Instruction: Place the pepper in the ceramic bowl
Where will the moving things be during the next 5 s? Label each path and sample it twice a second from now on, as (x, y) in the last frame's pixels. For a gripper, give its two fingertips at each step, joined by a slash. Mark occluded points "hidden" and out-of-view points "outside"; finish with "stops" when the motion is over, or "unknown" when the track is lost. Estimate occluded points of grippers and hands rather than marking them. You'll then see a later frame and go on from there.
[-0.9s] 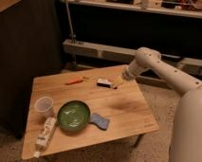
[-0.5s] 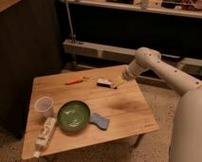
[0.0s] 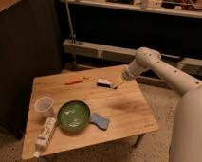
robot's right gripper: (111, 86)/(124, 80) (111, 86)/(124, 80) (111, 86)/(123, 79) (112, 91)/(118, 77) (112, 92)/(117, 77) (102, 86)/(105, 68) (89, 80)/(89, 63) (82, 82)/(82, 66) (77, 83)/(79, 66) (75, 83)/(76, 67) (76, 83)/(78, 68)

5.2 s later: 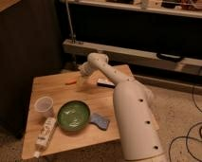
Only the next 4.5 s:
orange pepper: (76, 81) (76, 81) (76, 81) (75, 82) (87, 80) (92, 90) (83, 103) (76, 113) (73, 115) (71, 116)
robot's right gripper: (76, 84)/(78, 69) (77, 86)/(78, 71) (77, 84)/(77, 76) (78, 80)/(78, 79) (91, 79)/(91, 78) (98, 88)/(98, 87) (89, 101)/(89, 100) (80, 110)/(80, 108) (80, 118)/(76, 105) (79, 121)/(74, 103)

